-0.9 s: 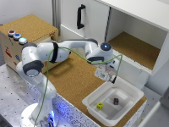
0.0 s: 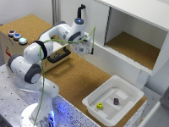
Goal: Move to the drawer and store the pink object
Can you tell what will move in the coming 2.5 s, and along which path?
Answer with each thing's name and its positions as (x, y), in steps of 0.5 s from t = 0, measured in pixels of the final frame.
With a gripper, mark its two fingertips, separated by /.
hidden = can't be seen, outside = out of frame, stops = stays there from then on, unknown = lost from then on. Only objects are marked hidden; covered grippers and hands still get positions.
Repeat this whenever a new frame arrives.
pink block: hidden (60, 44) (49, 45) (44, 46) hidden hidden
gripper: (80, 47)/(76, 47) (63, 42)/(59, 42) (51, 42)/(48, 43) (46, 42)/(43, 44) (48, 43)/(45, 45) (49, 40)/(44, 43)

